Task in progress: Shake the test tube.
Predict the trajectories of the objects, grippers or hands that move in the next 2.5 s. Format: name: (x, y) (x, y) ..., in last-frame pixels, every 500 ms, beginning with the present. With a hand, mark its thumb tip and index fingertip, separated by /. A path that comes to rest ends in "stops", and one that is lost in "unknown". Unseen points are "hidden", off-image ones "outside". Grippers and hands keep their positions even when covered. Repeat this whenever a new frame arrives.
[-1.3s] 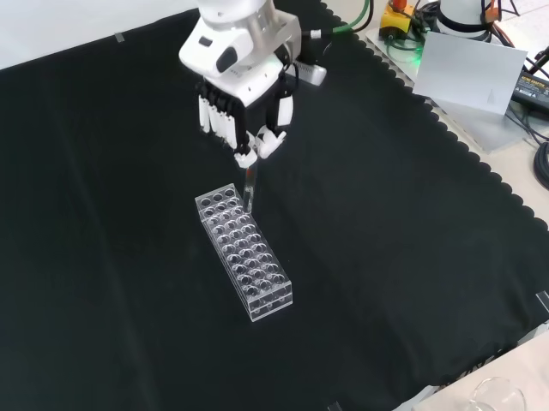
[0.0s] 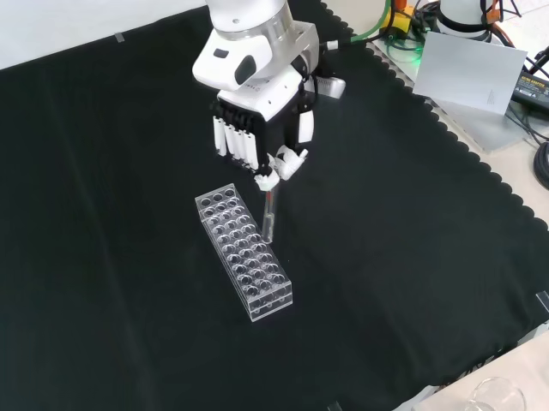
clear test tube: (271, 203) (237, 165) (225, 138) (254, 173) (268, 192) (243, 166)
five-fingered robot hand: (278, 168)/(270, 182) (244, 138)/(236, 152) (230, 111)/(221, 123) (260, 141)/(251, 154) (275, 160)/(266, 175) (249, 140)/(240, 154)

